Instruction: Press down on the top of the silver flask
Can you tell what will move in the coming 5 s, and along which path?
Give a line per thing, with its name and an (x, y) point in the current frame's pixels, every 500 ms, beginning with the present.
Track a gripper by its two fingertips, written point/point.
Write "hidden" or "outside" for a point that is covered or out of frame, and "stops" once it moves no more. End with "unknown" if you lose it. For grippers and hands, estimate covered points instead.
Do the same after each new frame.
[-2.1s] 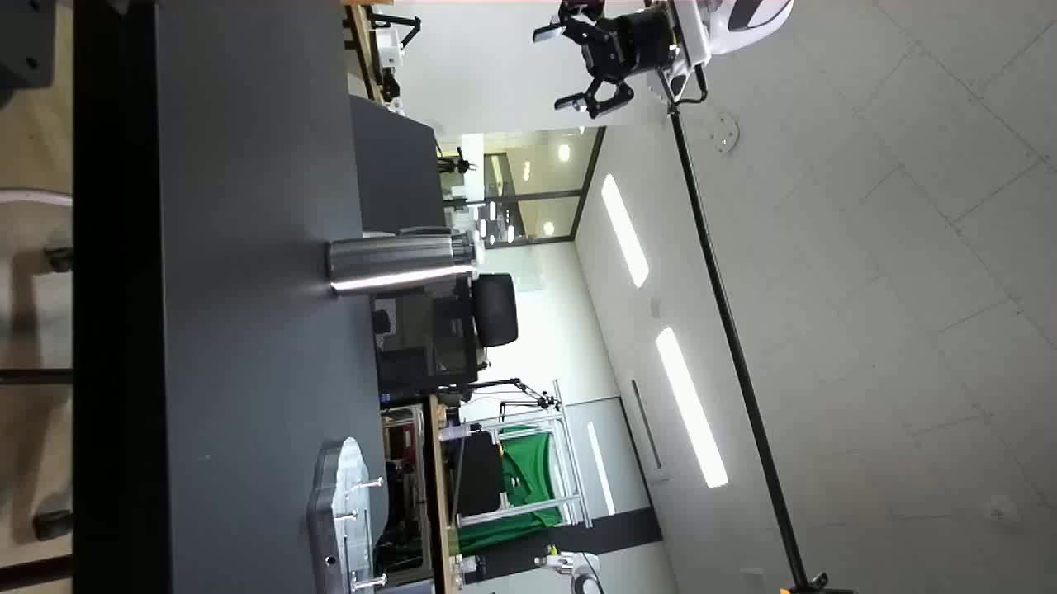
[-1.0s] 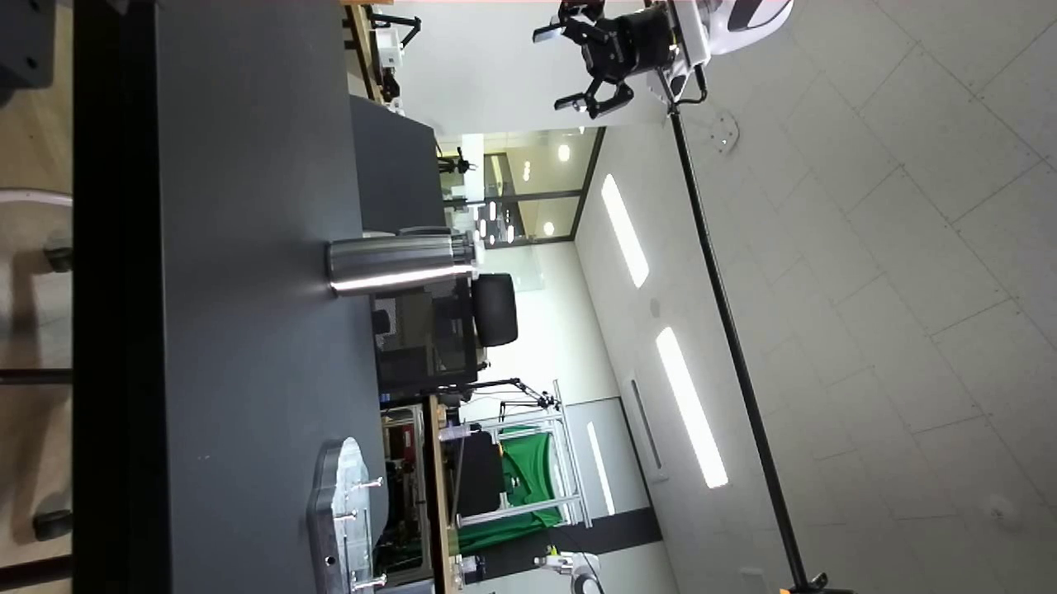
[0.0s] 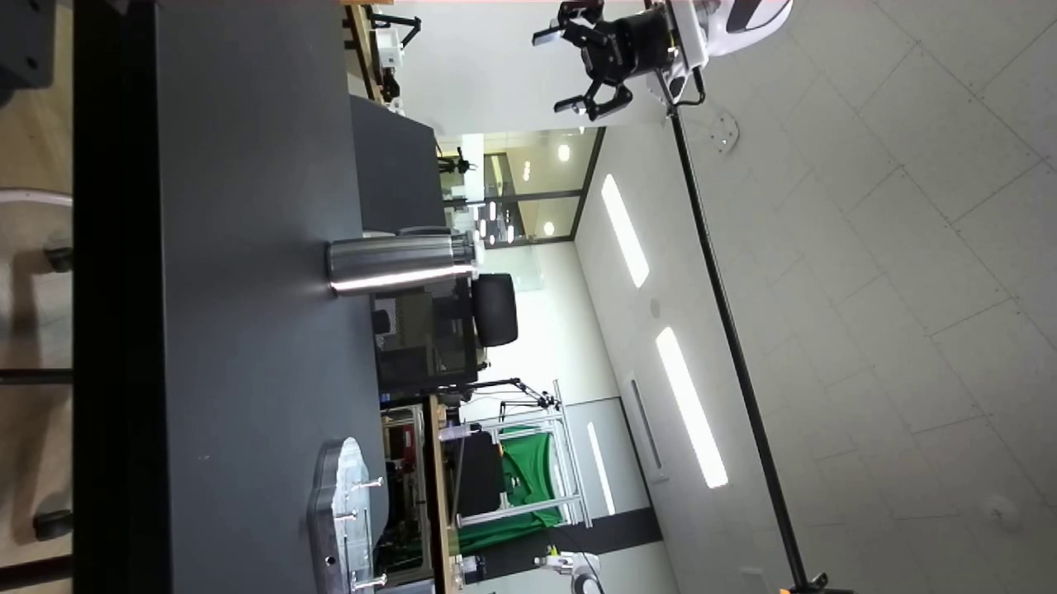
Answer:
black robot gripper: (532, 40)/(553, 107) (525, 113)/(540, 159) (520, 180)/(528, 202) (513, 217)/(514, 222) (502, 216)/(504, 221) (501, 216)/(503, 221) (496, 221)/(498, 226) (489, 230)/(491, 235) (484, 241)/(486, 246) (480, 249)/(482, 254) (479, 252)/(479, 257)

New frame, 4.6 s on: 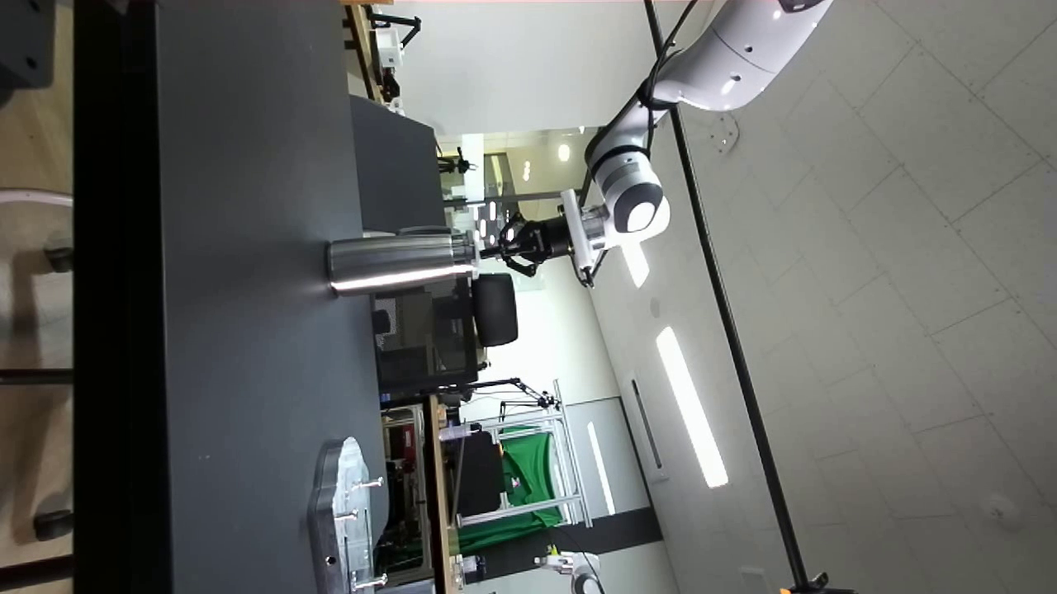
black robot gripper: (479, 251)/(481, 256) (479, 252)/(479, 257) (480, 252)/(480, 257) (480, 252)/(480, 257) (481, 252)/(481, 257) (488, 253)/(488, 258) (509, 255)/(511, 260) (525, 256)/(526, 261) (524, 253)/(524, 258) (511, 251)/(511, 256) (501, 248)/(501, 253)

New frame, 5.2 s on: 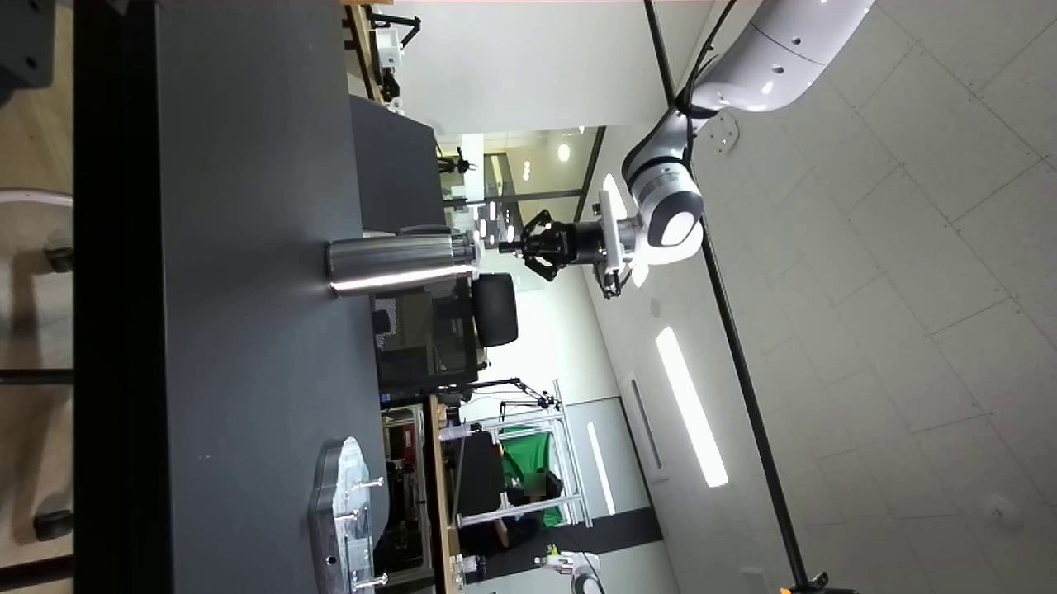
black robot gripper: (499, 246)/(499, 251) (499, 244)/(499, 249) (496, 249)/(497, 254) (485, 254)/(485, 259) (480, 254)/(480, 259) (477, 254)/(479, 259) (477, 254)/(479, 259) (477, 254)/(479, 259) (479, 252)/(481, 258) (493, 235)/(494, 248) (506, 218)/(508, 239)

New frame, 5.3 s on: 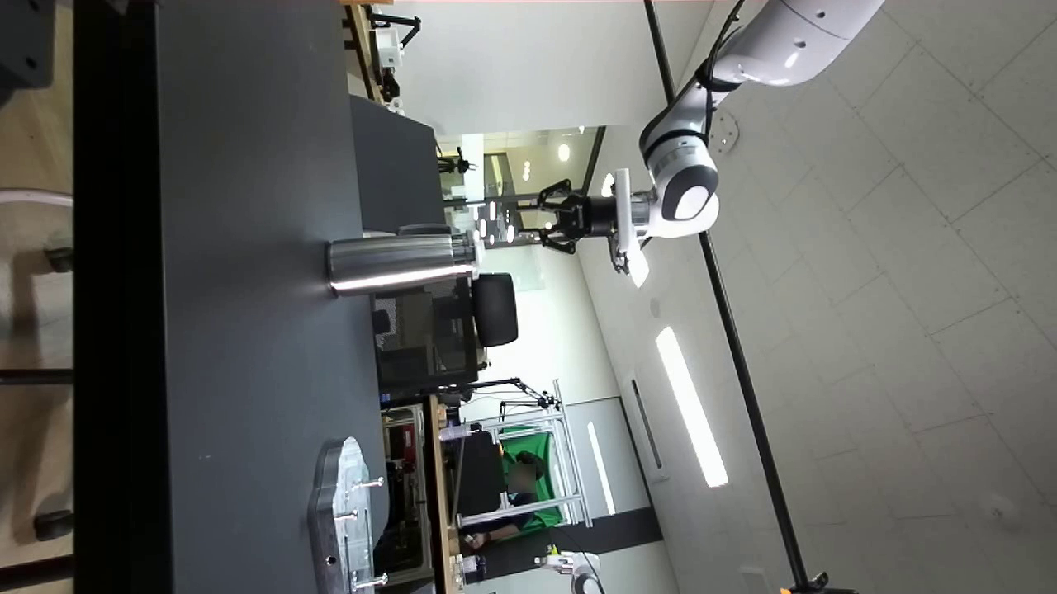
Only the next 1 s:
black robot gripper: (515, 206)/(517, 233) (515, 175)/(514, 226) (515, 172)/(514, 226)

